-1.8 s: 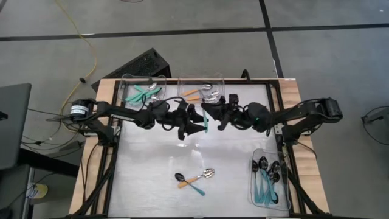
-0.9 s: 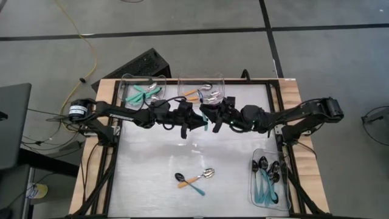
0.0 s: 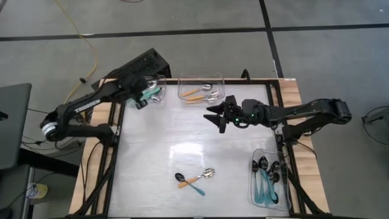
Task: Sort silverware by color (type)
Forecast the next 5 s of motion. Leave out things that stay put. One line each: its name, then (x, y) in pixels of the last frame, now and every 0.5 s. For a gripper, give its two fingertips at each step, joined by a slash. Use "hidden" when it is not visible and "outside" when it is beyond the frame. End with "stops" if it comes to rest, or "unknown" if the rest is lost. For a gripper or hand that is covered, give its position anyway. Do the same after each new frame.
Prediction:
blue-handled black spoon: (189, 184) (189, 184) (189, 184) (189, 184) (189, 184) (189, 184) (189, 184) (190, 182) (190, 171) (191, 164) (192, 157)
robot's left gripper: (138, 89)/(139, 91) (131, 83)/(134, 91) (147, 104)/(150, 112) (175, 163)/(171, 170) (184, 173)/(179, 183) (186, 170)/(179, 180) (186, 174)/(178, 183) (186, 177)/(181, 183) (184, 164)/(181, 168) (188, 143)/(186, 148) (188, 143)/(187, 148)
robot's right gripper: (204, 115)/(207, 108) (203, 124)/(205, 117) (203, 125)/(205, 117) (204, 129)/(206, 121) (209, 140)/(209, 131) (211, 148)/(210, 139) (211, 149)/(210, 139) (212, 150)/(211, 140) (214, 163)/(213, 154) (211, 161)/(214, 157) (202, 159)/(206, 156)

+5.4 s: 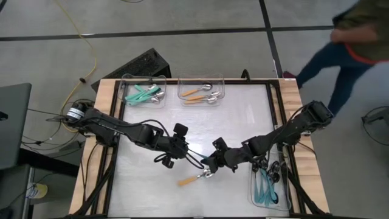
blue-handled black spoon: (193, 151) (218, 160) hidden (276, 163) (267, 173) (261, 174) stops
orange-handled silver spoon: (197, 178) (197, 178) (197, 178) (197, 178) (197, 178) (197, 178) (197, 178) (197, 178) (189, 158) (190, 116) (199, 88)
robot's left gripper: (188, 144)/(186, 149) (187, 140)/(183, 156) (185, 131)/(189, 148) (185, 131)/(189, 148) (186, 138)/(186, 155) (194, 161)/(194, 177) (196, 167)/(200, 181) (195, 177)/(196, 181) (186, 156)/(186, 157) (189, 109)/(190, 110) (199, 87)/(199, 88)
robot's right gripper: (201, 162)/(201, 162) (228, 167)/(228, 167) (300, 168)/(300, 168) (288, 165)/(288, 165) (270, 192)/(277, 190) (277, 195)/(283, 191) (280, 187)/(283, 180) (281, 177)/(285, 171) (265, 170)/(270, 166) (243, 149)/(247, 144) (239, 121)/(243, 115)

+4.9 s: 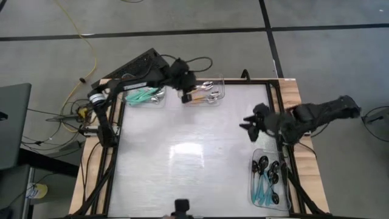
robot's left gripper: (196, 89)/(196, 90) (201, 85)/(202, 89) (186, 81)/(187, 89) (155, 104)/(154, 111) (143, 114)/(143, 115) (148, 119)/(148, 119) (152, 118)/(152, 118) (150, 111)/(150, 111) stops
robot's right gripper: (239, 126)/(243, 120) (236, 112)/(237, 105) (234, 106)/(236, 101) (231, 114)/(231, 112) (237, 112)/(237, 112) (240, 116)/(240, 116) (239, 120)/(239, 120) (238, 120)/(239, 120) (238, 123)/(239, 121) stops

